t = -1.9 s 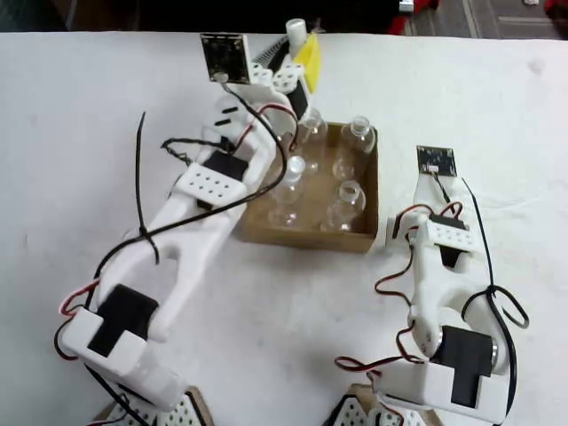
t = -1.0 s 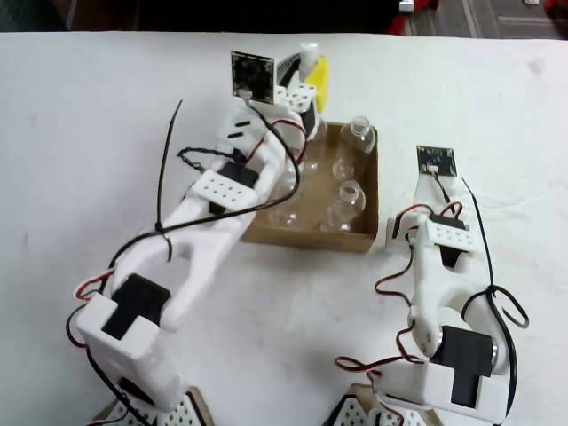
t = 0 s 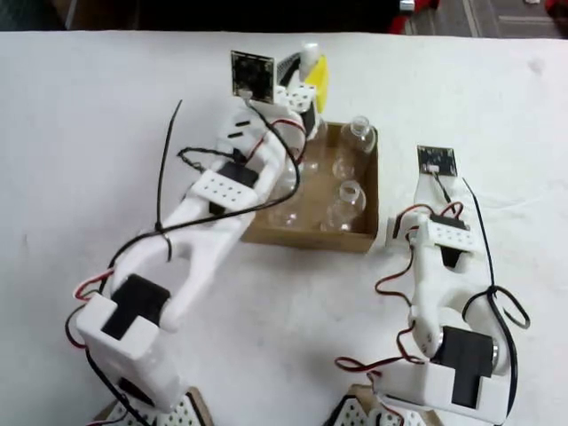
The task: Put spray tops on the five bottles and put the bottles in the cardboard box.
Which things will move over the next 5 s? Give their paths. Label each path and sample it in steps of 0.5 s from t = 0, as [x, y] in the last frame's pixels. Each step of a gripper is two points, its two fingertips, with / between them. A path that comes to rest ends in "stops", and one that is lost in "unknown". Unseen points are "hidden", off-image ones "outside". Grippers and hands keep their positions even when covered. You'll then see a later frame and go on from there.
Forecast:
white spray top: [309, 65] [309, 96] [310, 109] stops
left gripper: [301, 54]/[323, 54] [302, 65]/[329, 67] [305, 61]/[334, 64] [300, 36]/[334, 41] [195, 75]/[233, 73] [111, 146]/[141, 136] [133, 166]/[155, 158] [155, 185]/[169, 180] [165, 194]/[176, 190] stops
right gripper: [415, 229]/[426, 230] [415, 229]/[426, 230] [415, 229]/[426, 230] [415, 229]/[426, 230] [416, 230]/[427, 230] [420, 223]/[433, 225] [429, 204]/[447, 211] [437, 186]/[460, 197] [440, 180]/[465, 193] [439, 184]/[463, 195] [437, 189]/[455, 197]

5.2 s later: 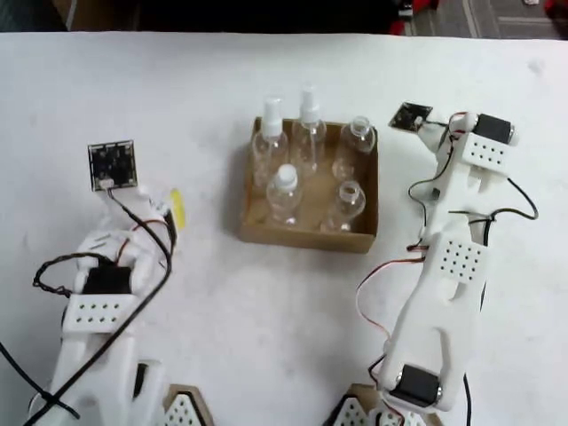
white spray top: hidden hidden hidden hidden [439, 83] [434, 53] [427, 15] [403, 28] [393, 41] [401, 35] [401, 45]
right gripper: [436, 192]/[451, 198] [465, 152]/[480, 161] [493, 102]/[512, 108] [481, 91]/[505, 93] [436, 79]/[461, 81] [420, 42]/[446, 45] [414, 0]/[440, 3] [390, 14]/[415, 20] [381, 28]/[405, 33] [390, 20]/[414, 26] [390, 30]/[414, 36]

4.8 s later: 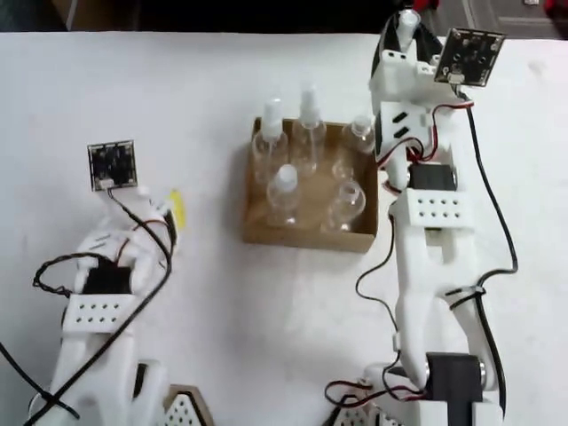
white spray top: [406, 31] [393, 67] [377, 97] [369, 111] [367, 127] [366, 132] stops
right gripper: [395, 16]/[419, 22] [383, 52]/[406, 57] [366, 82]/[387, 86] [358, 97]/[378, 102] [360, 107]/[388, 113] [414, 126]/[445, 133] [481, 147]/[514, 154] [459, 182]/[487, 193] [440, 211]/[463, 225] [437, 216]/[456, 228] [438, 219]/[457, 230]

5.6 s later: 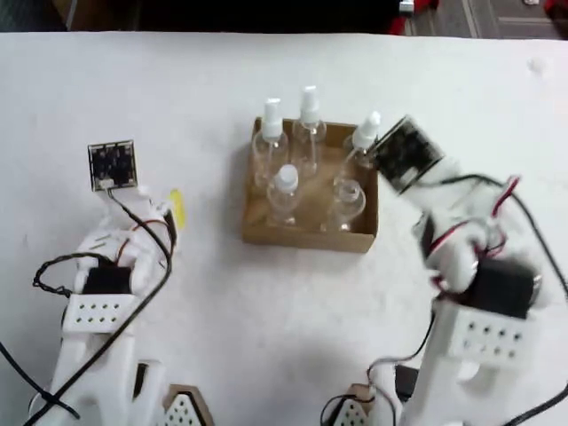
white spray top: hidden [460, 163] [519, 160] [448, 117] [401, 88] [394, 83] [391, 92] [389, 100] [386, 104] stops
right gripper: [440, 222]/[458, 233] [446, 160]/[476, 154] [501, 150]/[542, 162] [432, 106]/[467, 117] [387, 77]/[416, 85] [379, 74]/[406, 81] [378, 82]/[404, 88] [377, 89]/[402, 94] [374, 94]/[400, 98] [372, 97]/[400, 101] [370, 98]/[398, 102]

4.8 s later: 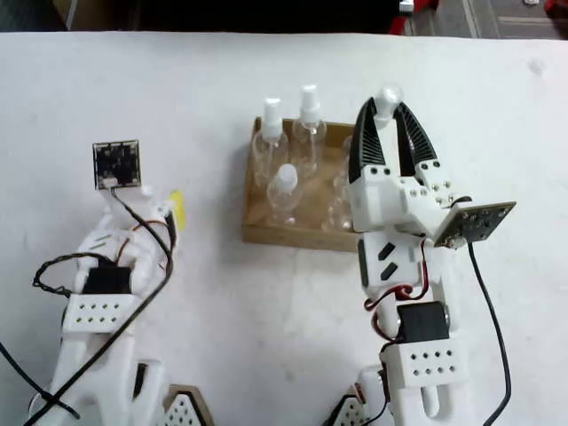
white spray top: [385, 106] [381, 106] [382, 109] [373, 134] [363, 156] [354, 178] [355, 183] stops
left gripper: [165, 195]/[176, 191] [165, 195]/[176, 191] [165, 195]/[176, 191] [165, 195]/[176, 191] [165, 195]/[176, 191] [165, 195]/[176, 191] [165, 195]/[176, 191] [165, 195]/[176, 190] [145, 179]/[155, 174] [135, 180]/[145, 176] [141, 206]/[151, 202]
right gripper: [371, 99]/[400, 103] [368, 97]/[395, 100] [370, 99]/[396, 103] [361, 127]/[385, 130] [352, 147]/[376, 149] [343, 168]/[367, 168] [344, 172]/[371, 171] [346, 172]/[386, 167] [398, 169]/[419, 168] [432, 177]/[442, 178] [440, 199]/[449, 201]

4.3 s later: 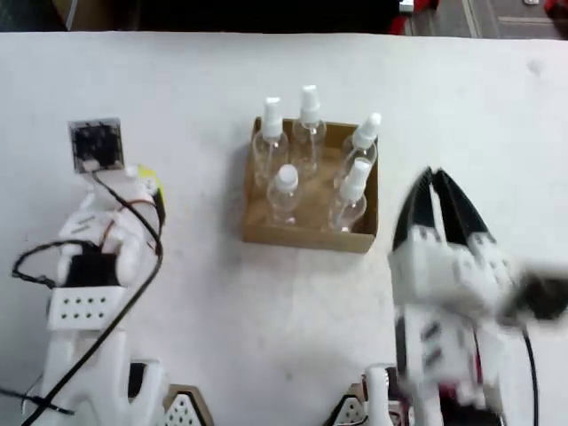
left gripper: [132, 170]/[142, 165] [139, 196]/[149, 191] [145, 222]/[155, 218] [152, 248]/[162, 244] [154, 269]/[164, 266] [156, 289]/[166, 288] stops
right gripper: [429, 168]/[439, 169] [437, 190]/[446, 191] [445, 213]/[453, 214] [453, 235]/[460, 237] [441, 266]/[448, 269] [429, 297]/[437, 301] [416, 304]/[425, 306] [374, 296]/[382, 296] [375, 296]/[384, 296] stops

